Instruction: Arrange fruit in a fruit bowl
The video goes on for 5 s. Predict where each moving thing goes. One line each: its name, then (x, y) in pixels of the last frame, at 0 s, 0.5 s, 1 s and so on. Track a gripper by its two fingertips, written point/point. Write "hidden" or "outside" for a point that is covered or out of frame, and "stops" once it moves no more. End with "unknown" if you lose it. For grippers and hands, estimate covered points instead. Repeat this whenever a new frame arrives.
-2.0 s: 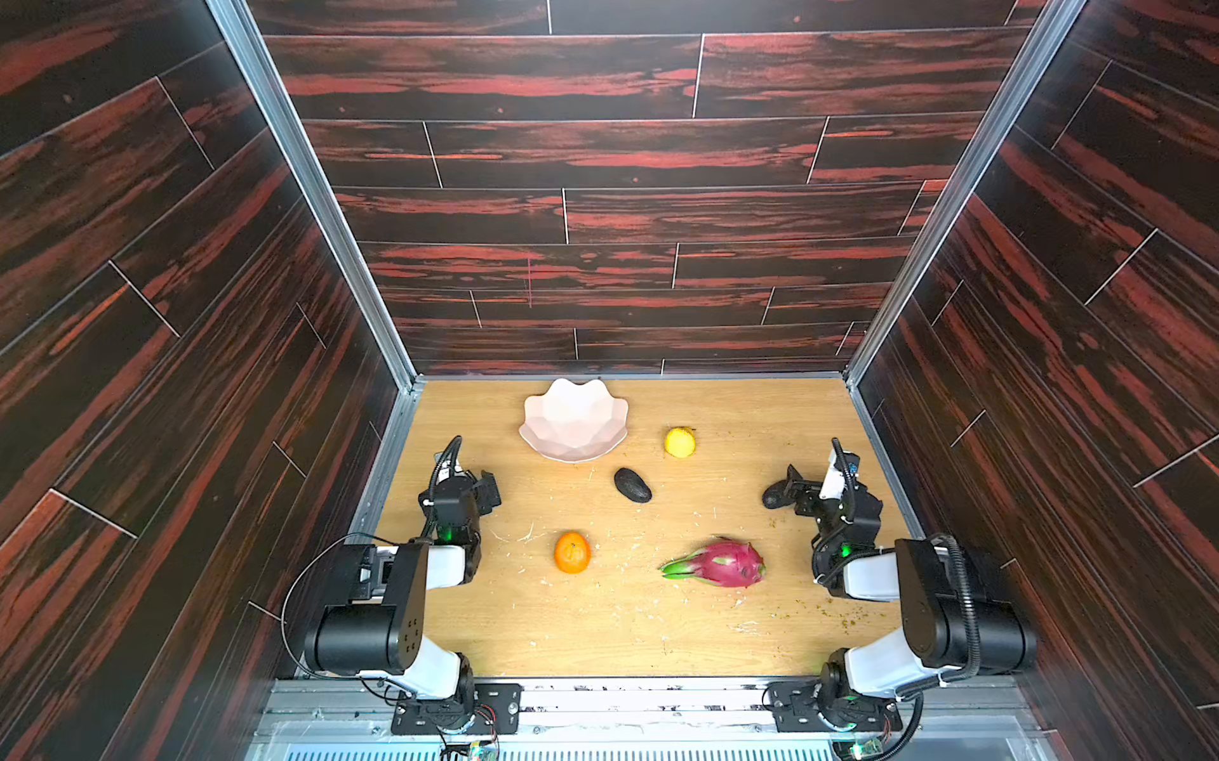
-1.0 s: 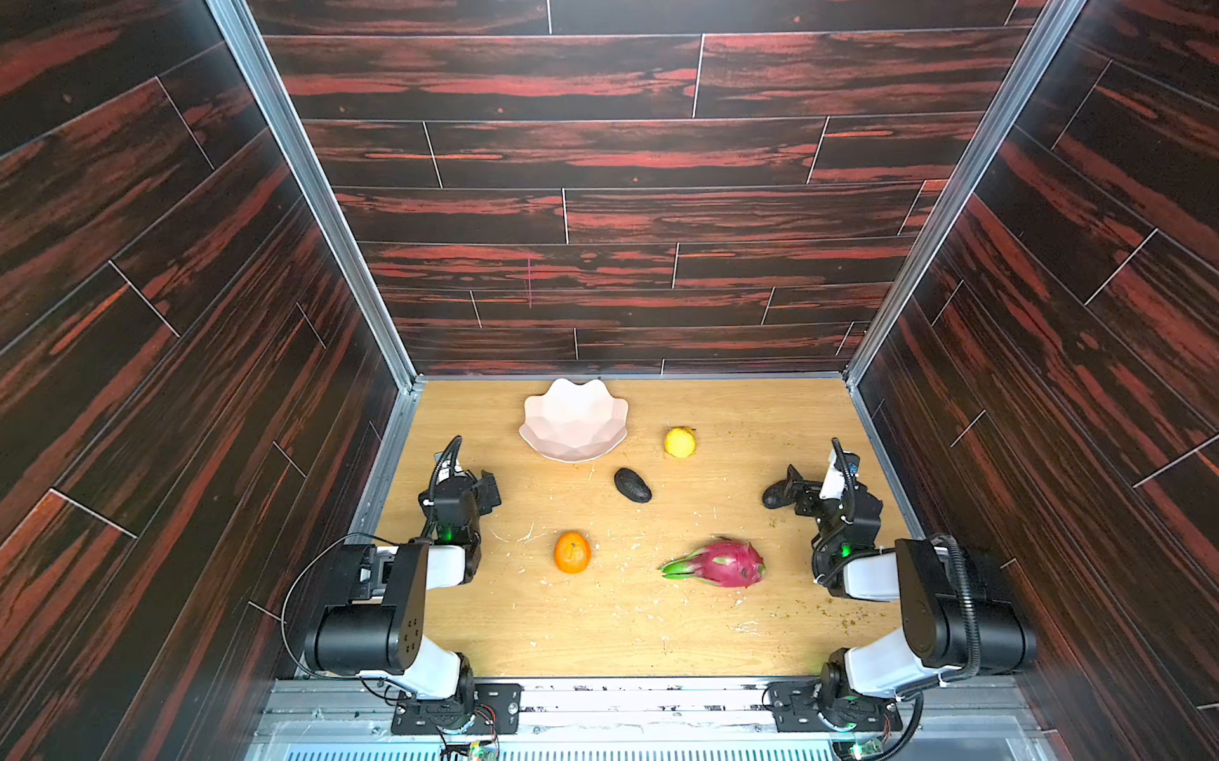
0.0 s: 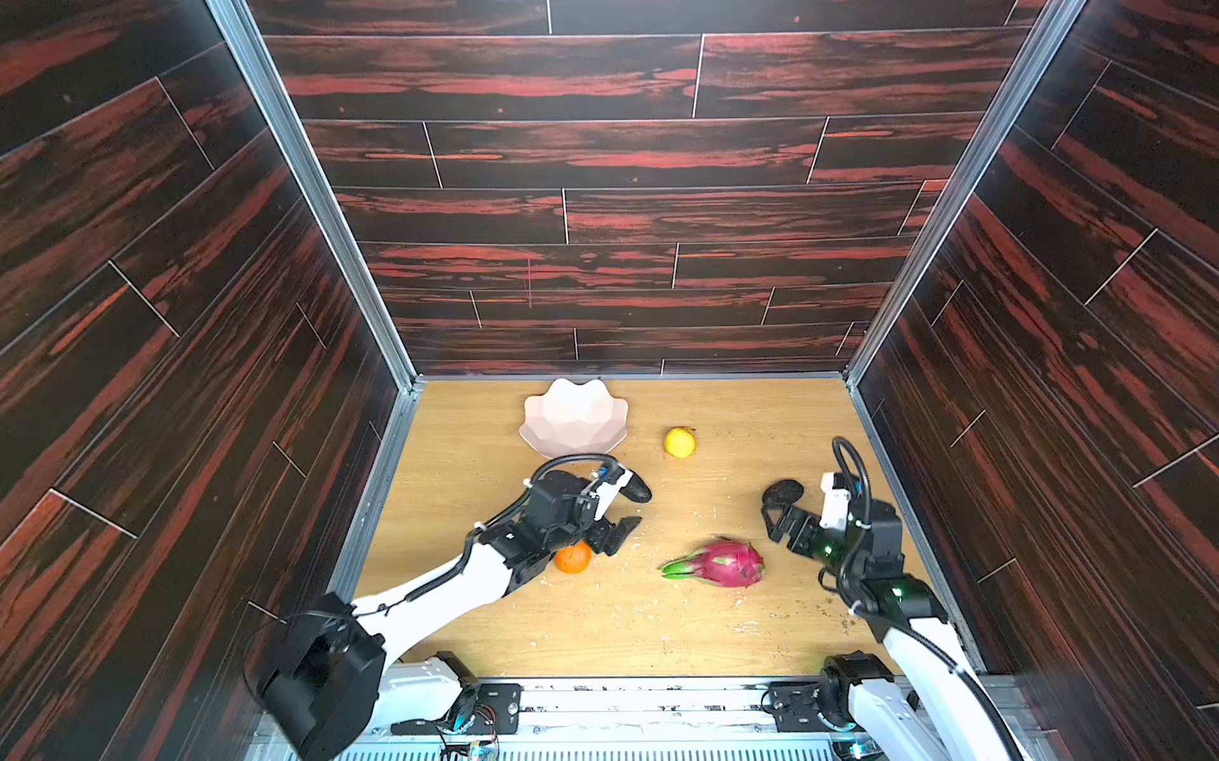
pink dragon fruit: (720, 563) (720, 563) (723, 563) (722, 551) (679, 482) (579, 389) (574, 408) (571, 417) stops
robot's left gripper: (615, 494)/(643, 523) (693, 529)/(711, 575) (712, 540)/(727, 585) (718, 547)/(731, 579) (661, 460)/(686, 485) (555, 387)/(587, 394) (553, 406)/(583, 413) (555, 420)/(584, 426) (549, 420)/(586, 427) (540, 416)/(584, 420) (535, 520)/(583, 519)
robot's right gripper: (762, 508)/(800, 523) (757, 543)/(788, 561) (758, 548)/(788, 566) (757, 548)/(788, 567) (742, 491)/(777, 503) (671, 449)/(706, 435) (664, 483)/(692, 461) (661, 484)/(687, 461) (660, 486)/(686, 463) (659, 489)/(684, 466) (639, 551)/(660, 518)

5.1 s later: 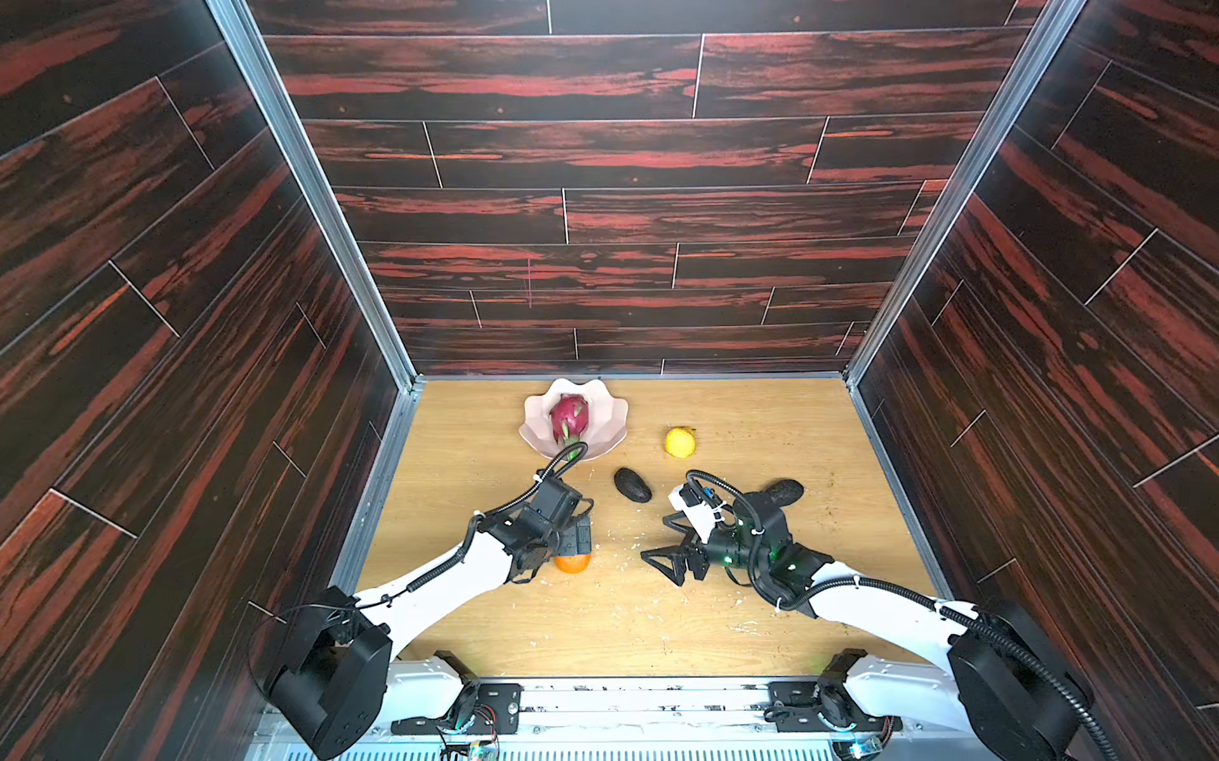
orange: (571, 552) (571, 552) (571, 550) hidden (585, 394) (598, 396) (600, 405) stops
robot's left gripper: (537, 533)/(584, 530) (555, 545)/(595, 543) (552, 530)/(586, 527) (552, 413)/(584, 410) (571, 387)/(600, 386) (586, 387)/(612, 391) (584, 392)/(614, 398) (584, 400)/(617, 407) (550, 450)/(597, 452) (517, 524)/(563, 521) (515, 530)/(562, 529)
robot's right gripper: (642, 555)/(662, 523) (641, 563)/(660, 532) (652, 529)/(675, 508) (644, 474)/(671, 455) (651, 469)/(678, 452) (653, 468)/(679, 453) (654, 469)/(679, 454) (658, 476)/(684, 463) (636, 493)/(664, 476) (624, 483)/(651, 471) (618, 498)/(641, 487)

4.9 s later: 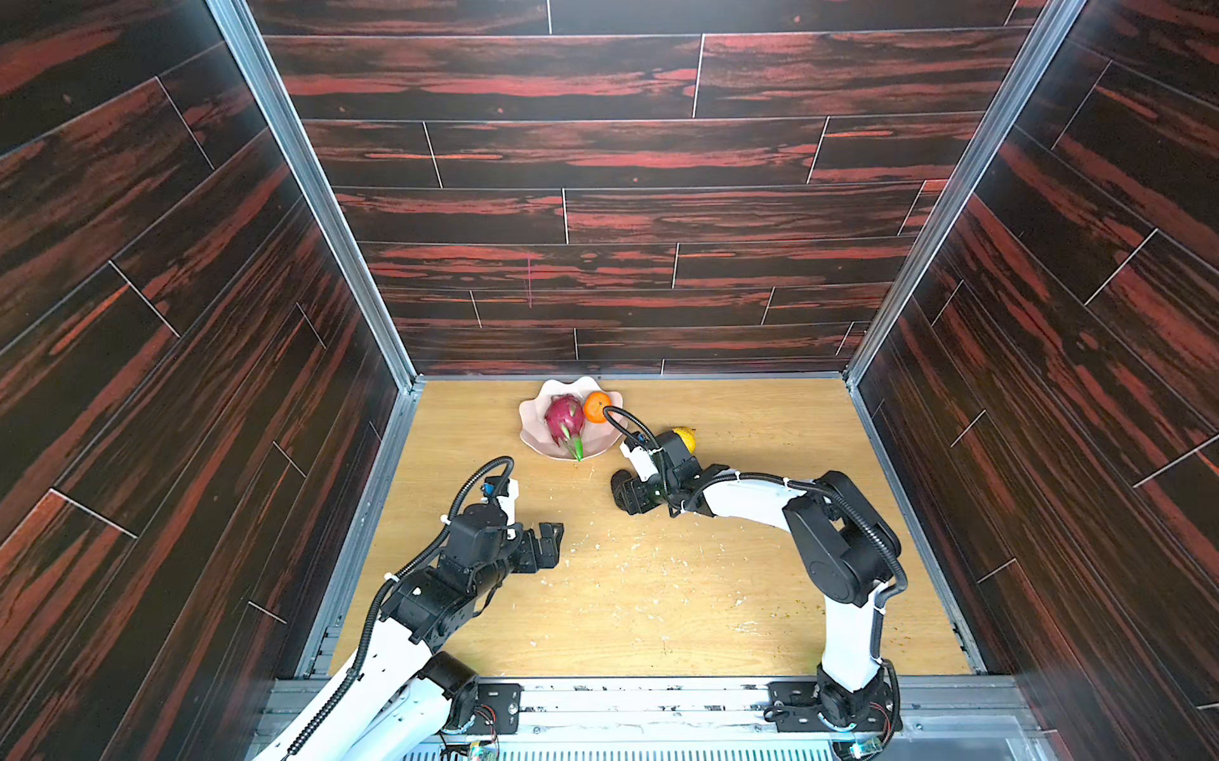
dark avocado: (627, 487) (625, 486) (608, 456) (590, 415) (589, 424) stops
robot's left gripper: (515, 530)/(562, 528) (514, 530)/(560, 529) (509, 513)/(558, 514) (498, 504)/(548, 505) (497, 502)/(546, 502) (498, 502)/(547, 502) (500, 503)/(549, 503) (511, 501)/(558, 504) (561, 513)/(599, 520) stops
robot's right gripper: (616, 496)/(640, 485) (620, 493)/(636, 486) (603, 462)/(618, 455) (588, 423)/(603, 417) (585, 431)/(600, 427) (587, 429)/(602, 425) (586, 431)/(609, 425) (614, 450)/(642, 445) (770, 475)/(803, 496) (779, 487)/(811, 511) (771, 479)/(801, 502)

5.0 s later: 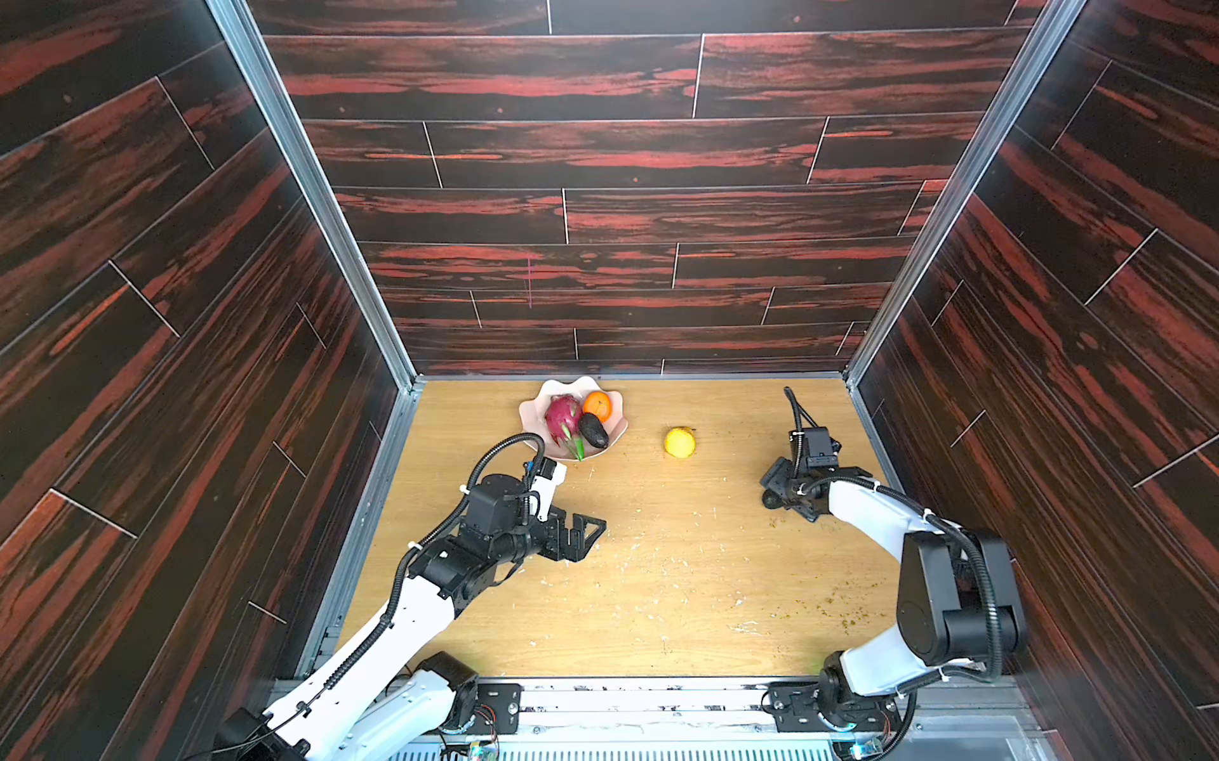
dark avocado: (781, 493) (777, 492) (764, 489) (650, 405) (615, 401) (616, 409) stops
robot's left gripper: (567, 514)/(604, 525) (566, 514)/(604, 525) (561, 515)/(600, 526) (505, 505)/(555, 512) (501, 508)/(551, 514) (500, 508)/(550, 514) (500, 508)/(551, 514) (502, 508)/(551, 515) (505, 509)/(554, 516) (529, 514)/(573, 525) (531, 515)/(574, 526)
robot's right gripper: (771, 479)/(801, 502) (775, 485)/(795, 501) (753, 482)/(773, 490) (645, 406)/(660, 405) (614, 402)/(627, 399) (612, 408)/(625, 406) (607, 413)/(623, 410) (603, 416)/(628, 412) (633, 422)/(663, 420) (669, 435)/(703, 435) (666, 427)/(699, 429)

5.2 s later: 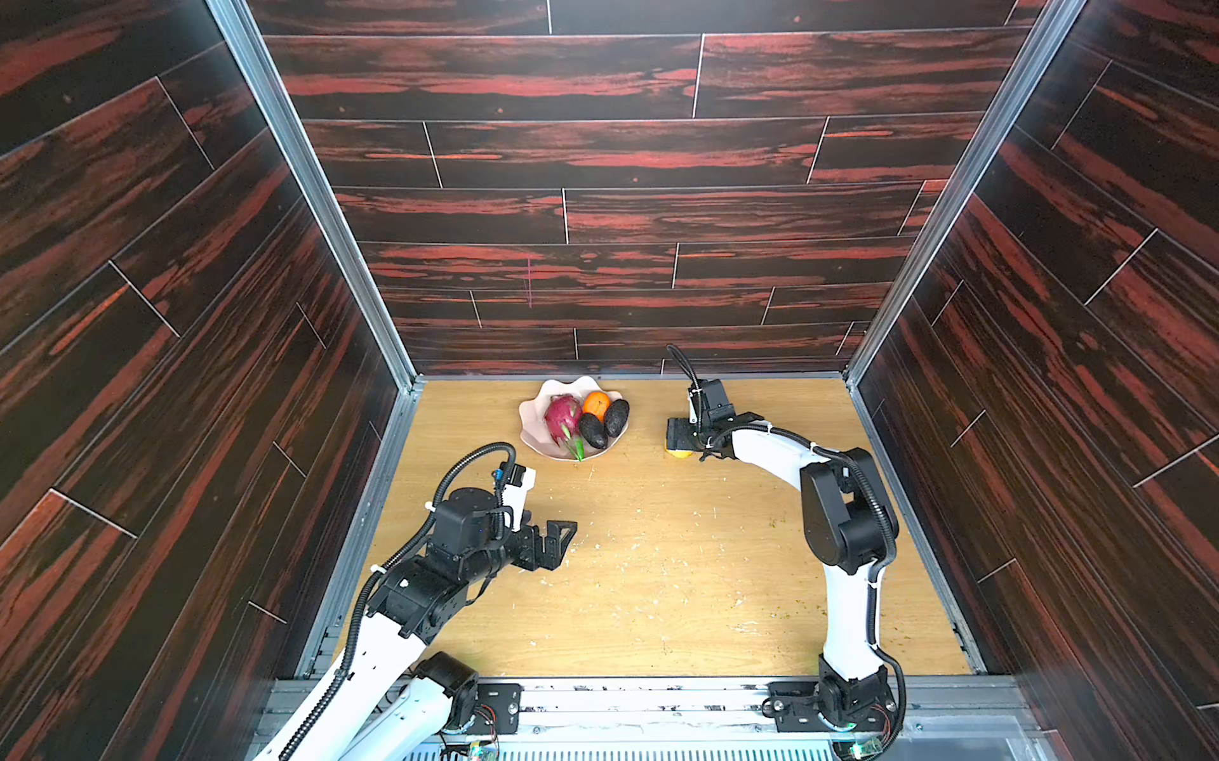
yellow lemon: (680, 441) (680, 442) (680, 449) (619, 432) (560, 417) (539, 415) (542, 424) (546, 432) stops
robot's left gripper: (531, 515)/(575, 527) (531, 514)/(575, 526) (515, 509)/(562, 518) (481, 515)/(533, 519) (450, 529)/(505, 523) (454, 532)/(509, 526) (461, 530)/(515, 526) (465, 530)/(518, 527) (466, 530)/(519, 528) (463, 521)/(518, 520) (449, 495)/(503, 485)
robot's right gripper: (669, 435)/(702, 437) (669, 441)/(699, 444) (670, 450)/(691, 451) (617, 428)/(637, 421) (556, 427)/(571, 416) (534, 422)/(550, 411) (538, 437)/(555, 427) (540, 438)/(557, 428) (537, 444)/(562, 428) (545, 442)/(577, 424) (738, 433)/(777, 443)

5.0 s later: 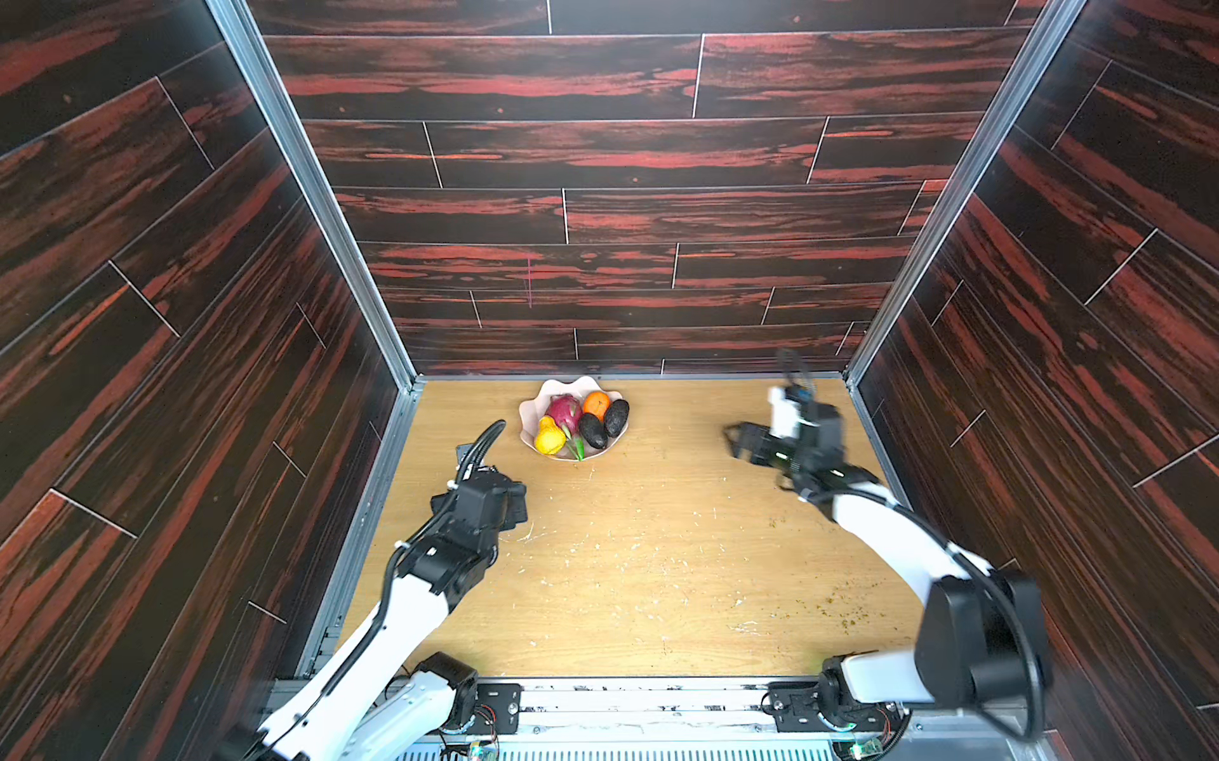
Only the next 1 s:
robot's left gripper: (454, 494)/(508, 485) (393, 526)/(438, 498) (433, 508)/(476, 492)
robot's right gripper: (724, 429)/(762, 437) (804, 483)/(849, 502) (785, 475)/(832, 481)

